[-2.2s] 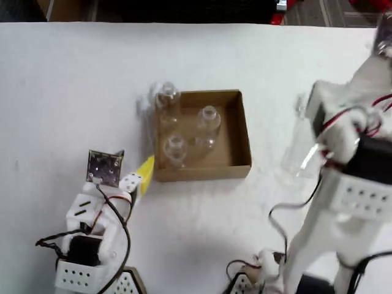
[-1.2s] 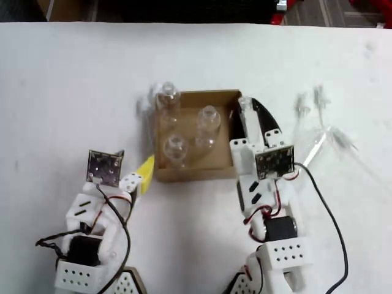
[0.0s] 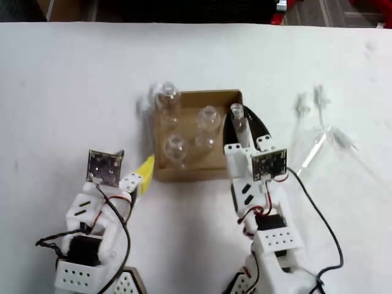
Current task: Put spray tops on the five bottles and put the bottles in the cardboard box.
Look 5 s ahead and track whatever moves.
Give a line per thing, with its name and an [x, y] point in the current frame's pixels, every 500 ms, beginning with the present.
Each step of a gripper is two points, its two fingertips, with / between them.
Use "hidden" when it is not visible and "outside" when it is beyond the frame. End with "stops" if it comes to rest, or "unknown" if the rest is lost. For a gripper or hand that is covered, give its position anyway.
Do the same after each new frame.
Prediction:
clear plastic bottle: [233, 134] [233, 133] [233, 130] [234, 135] [235, 141] [236, 146] [236, 149] stops
right gripper: [230, 109]/[244, 105] [230, 108]/[243, 104] [231, 104]/[244, 100] [233, 109]/[246, 106] [235, 117]/[248, 114] [236, 127]/[249, 125] [238, 131]/[251, 128] [238, 132]/[253, 129] [238, 133]/[253, 129] [238, 133]/[253, 129] [276, 127]/[290, 126]

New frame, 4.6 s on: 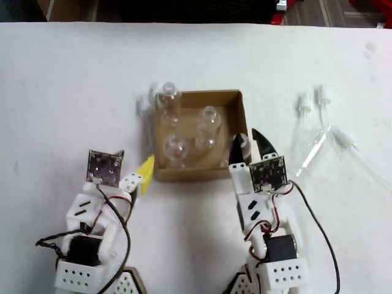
clear plastic bottle: [309, 153] [309, 153] [309, 153] [309, 153] [309, 153] [309, 153] [309, 153] [309, 152] [308, 151] [310, 131] [301, 96]
right gripper: [238, 133]/[253, 129] [284, 126]/[298, 126] [315, 128]/[337, 134] [334, 127]/[360, 137] [332, 122]/[357, 132] [328, 120]/[353, 129] [323, 124]/[346, 133] [318, 124]/[339, 134] [318, 126]/[333, 134] [321, 104]/[335, 110] [311, 67]/[325, 72]

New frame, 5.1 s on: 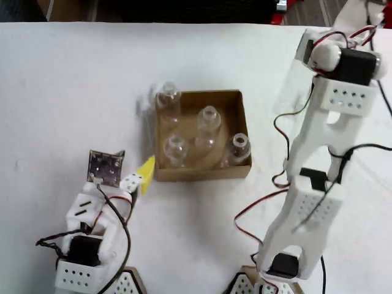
clear plastic bottle: [295, 86] [294, 112] [272, 108] [243, 75] [234, 84] [227, 91] [228, 91] [229, 91] hidden hidden [230, 112]
right gripper: [304, 56]/[318, 61] [298, 76]/[313, 79] [276, 70]/[290, 71] [248, 37]/[262, 37] [235, 52]/[248, 51] [224, 63]/[236, 62] [223, 62]/[236, 60] [226, 61]/[239, 58] [226, 66]/[238, 62] [230, 62]/[242, 60] [254, 61]/[266, 63]

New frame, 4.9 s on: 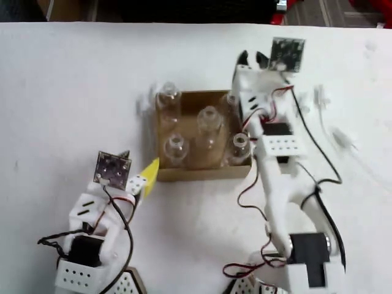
left gripper: [129, 151]/[159, 157] [126, 150]/[146, 154] [125, 150]/[146, 153] [124, 150]/[145, 153] [124, 150]/[145, 153] [124, 150]/[145, 153] [124, 150]/[145, 153] [124, 150]/[144, 153] [121, 150]/[142, 153] [114, 149]/[134, 152] [109, 147]/[129, 153]
right gripper: [246, 50]/[258, 51] [287, 107]/[300, 110] [274, 124]/[288, 127] [262, 141]/[276, 144] [258, 148]/[272, 152] [257, 153]/[270, 158] [255, 157]/[267, 163] [257, 158]/[269, 164] [274, 153]/[286, 160] [275, 152]/[286, 159] [276, 150]/[287, 157]

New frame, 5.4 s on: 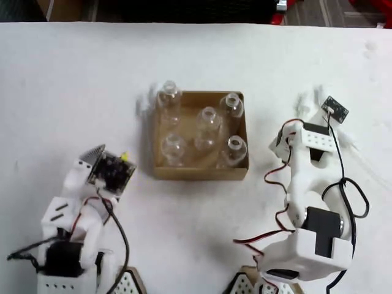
white spray top: [146, 119] [146, 119] [146, 119] [146, 119] [146, 119] [145, 119] hidden hidden hidden [104, 150] [104, 150]
white spray top: [156, 108] [156, 108] [156, 108] [156, 108] [156, 108] [155, 108] [144, 105] [127, 129] [124, 135] stops
left gripper: [105, 145]/[126, 153] [113, 140]/[136, 146] [121, 136]/[146, 139] [126, 133]/[153, 135] [129, 131]/[154, 135] [131, 127]/[151, 130] [119, 127]/[137, 130] [87, 146]/[107, 154] [95, 135]/[118, 146] [115, 116]/[141, 129] [120, 115]/[142, 126]

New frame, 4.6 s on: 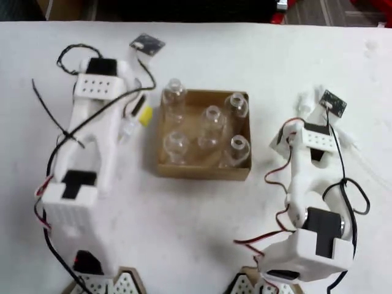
white spray top: [124, 135] [122, 134] [121, 134] [120, 134] hidden hidden hidden [127, 28] [161, 21] [175, 28] [177, 44]
left gripper: [119, 113]/[145, 125] [120, 116]/[141, 126] [121, 119]/[137, 127] [121, 119]/[133, 125] [120, 104]/[133, 109] [119, 89]/[133, 93] [119, 66]/[134, 68] [129, 11]/[145, 12] [160, 6]/[176, 9] [173, 14]/[189, 18] [175, 30]/[190, 34]

